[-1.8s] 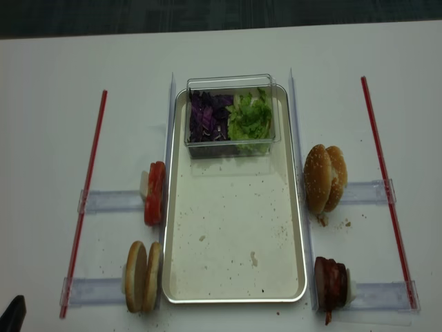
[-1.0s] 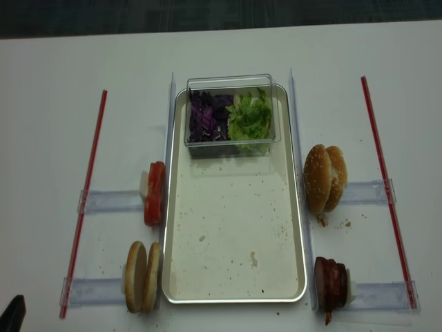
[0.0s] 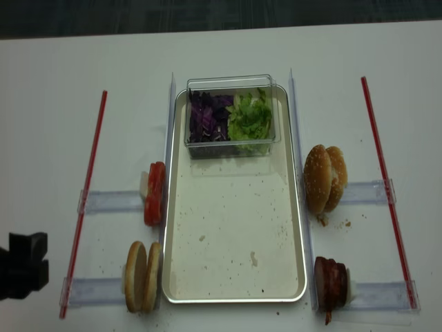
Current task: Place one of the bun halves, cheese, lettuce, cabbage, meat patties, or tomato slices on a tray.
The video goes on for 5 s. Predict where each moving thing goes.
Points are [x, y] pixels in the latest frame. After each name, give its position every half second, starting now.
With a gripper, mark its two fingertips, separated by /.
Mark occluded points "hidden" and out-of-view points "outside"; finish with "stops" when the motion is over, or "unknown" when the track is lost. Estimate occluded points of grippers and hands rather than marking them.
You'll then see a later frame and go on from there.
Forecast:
black robot gripper: [46, 282]/[12, 296] [64, 269]/[25, 277] [82, 257]/[37, 257] [93, 253]/[50, 258] [104, 250]/[62, 259] [117, 262]/[79, 265] [142, 276]/[106, 275] [153, 282]/[117, 282] [164, 289]/[129, 288] [172, 291]/[139, 290] [172, 288]/[143, 289]

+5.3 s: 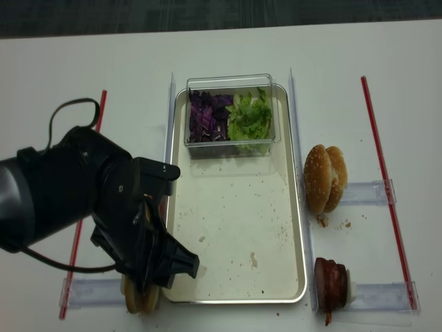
bun half with pale cut face: [152, 277] [152, 277] [150, 276] [148, 275] [152, 256] [158, 233] [163, 225] [184, 227] [207, 201] [210, 173] [220, 178]
bun half with golden crust: [135, 277] [135, 277] [135, 277] [136, 277] [140, 278] [144, 278] [151, 278] stops
black robot gripper: [169, 288]/[142, 291] [159, 284]/[140, 291] [154, 283]/[138, 290] [151, 282]/[138, 289] [156, 259]/[144, 262] [162, 232]/[151, 231] [167, 225]/[156, 224] [185, 229]/[175, 225] [204, 196]/[192, 197] [207, 168]/[195, 171] [217, 173]/[203, 176]

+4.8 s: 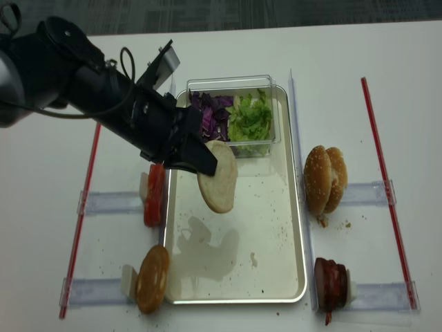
bun half with pale cut face: [218, 176] [225, 182] [227, 202] [234, 223] [229, 216] [227, 214] [227, 212] [226, 212] [226, 218] stops
black robot gripper: [214, 171]/[201, 174] [221, 176]/[206, 179] [223, 196]/[208, 200] [231, 216]/[217, 220] [224, 210]/[211, 215] [223, 208]/[209, 213] [222, 206]/[209, 211] [223, 205]/[210, 213] [223, 209]/[211, 222] [221, 204]/[208, 217] [218, 195]/[205, 207]

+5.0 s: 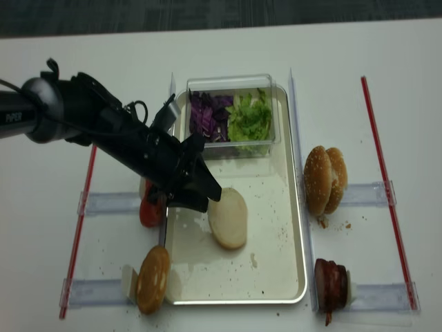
black robot gripper: [219, 197]/[206, 209] [206, 175]/[191, 184] [193, 153]/[177, 159] [181, 132]/[162, 134] [162, 134]/[130, 129] [142, 138]/[97, 125] [121, 137]/[67, 121] [93, 128]/[42, 123] [79, 115]/[26, 112] [65, 161]/[13, 163] [51, 233]/[16, 265]

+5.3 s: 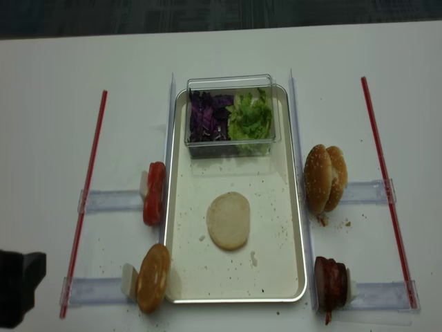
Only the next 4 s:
black robot gripper: [43, 273]/[17, 322] [45, 286]/[14, 326] [47, 299]/[12, 330] [47, 304]/[10, 331] [45, 303]/[8, 331] stops

